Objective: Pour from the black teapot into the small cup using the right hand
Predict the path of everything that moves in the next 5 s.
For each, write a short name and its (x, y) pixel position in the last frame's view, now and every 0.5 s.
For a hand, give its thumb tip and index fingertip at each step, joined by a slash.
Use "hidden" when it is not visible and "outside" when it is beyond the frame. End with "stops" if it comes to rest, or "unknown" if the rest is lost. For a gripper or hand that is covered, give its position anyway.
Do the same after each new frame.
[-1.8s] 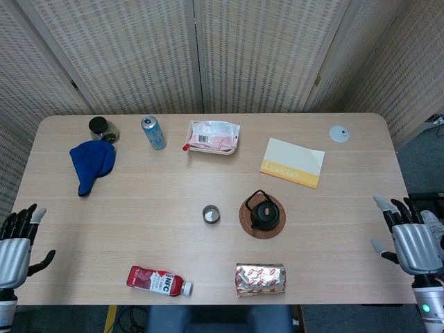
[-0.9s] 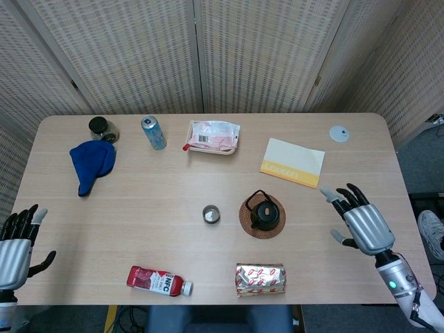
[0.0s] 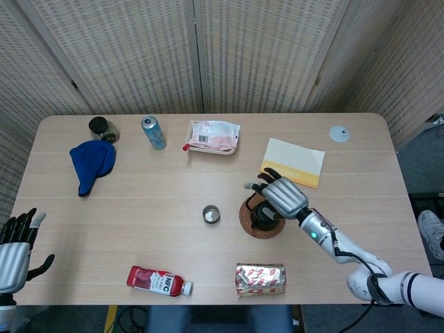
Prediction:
left robot hand: (53, 255)/(44, 214) (51, 256)/(41, 214) (52, 256)/(43, 214) (51, 255)/(42, 214) (50, 254)/(41, 213) (49, 253)/(40, 212) (48, 254)/(38, 213) (46, 256)/(36, 214) (48, 258)/(36, 215) (50, 262)/(36, 216) (49, 263)/(34, 216)
right robot hand: (264, 210)/(245, 186) (250, 207)/(232, 187) (252, 214)/(232, 190) (253, 219)/(233, 193) (255, 221)/(237, 195) (261, 225)/(242, 199) (280, 236)/(255, 208) (291, 242)/(266, 212) (290, 243)/(274, 218) (279, 248)/(274, 224) (277, 248)/(274, 224)

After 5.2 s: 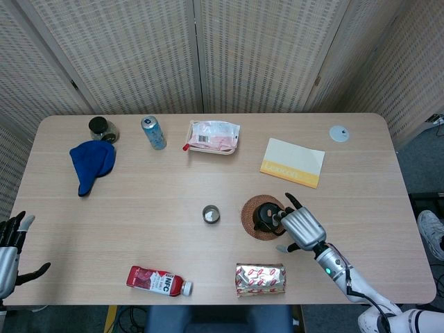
black teapot: (268, 218) (268, 218) (268, 218) (268, 218) (269, 219) (271, 219) (271, 219) (273, 222) (273, 218) (274, 217) (274, 211)
right robot hand: (277, 247)/(275, 223) (276, 248)/(274, 227) (278, 250)/(276, 229) (280, 253)/(280, 230) (283, 255)/(282, 232) (287, 247)/(280, 229) (277, 240)/(273, 223) (266, 233)/(269, 217) (264, 227)/(268, 214) (263, 218)/(269, 212) (263, 209)/(269, 206)

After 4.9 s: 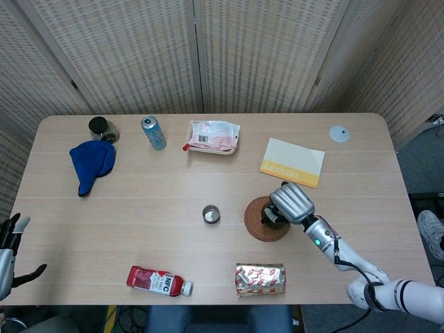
black teapot: (276, 213) (267, 204) (253, 197) (234, 193) (224, 191) (223, 190) (220, 190) (219, 188) stops
left robot hand: (46, 265)/(29, 218) (44, 266)/(27, 219) (43, 267)/(25, 220) (39, 270)/(21, 223) (35, 274)/(14, 227) (33, 276)/(11, 229) (32, 276)/(9, 229) (31, 277)/(8, 231) stops
right robot hand: (265, 210)/(271, 207) (254, 204)/(260, 200) (238, 199)/(243, 195) (219, 198)/(223, 193) (208, 200)/(211, 193) (205, 205)/(208, 195) (204, 208)/(206, 197) stops

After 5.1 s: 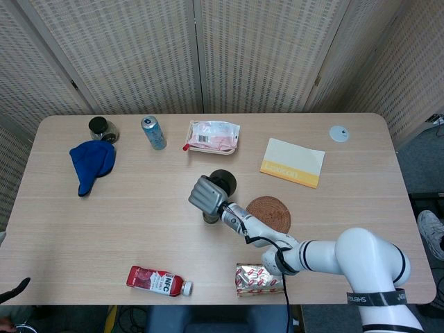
black teapot: (221, 186) (219, 187) (221, 191) (233, 196) (264, 203) (270, 214) (268, 216) stops
left robot hand: (29, 279)/(5, 232) (28, 279)/(4, 232) (28, 279)/(3, 232) (30, 278)/(6, 232) (34, 277)/(12, 230) (39, 277)/(19, 230) (41, 275)/(22, 229) (44, 275)/(25, 229) (44, 277)/(25, 230) stops
right robot hand: (203, 210)/(205, 198) (203, 210)/(204, 198) (205, 205)/(208, 195) (218, 200)/(223, 193) (249, 199)/(255, 194) (260, 212)/(265, 203) (265, 221)/(264, 207) (267, 224)/(264, 210) (268, 223)/(262, 209) (270, 224)/(263, 211) (270, 225)/(259, 205)

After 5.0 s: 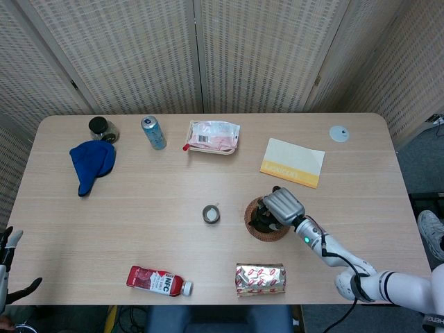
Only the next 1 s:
right robot hand: (270, 225)/(259, 205) (269, 226)/(251, 197) (287, 213)/(269, 177)

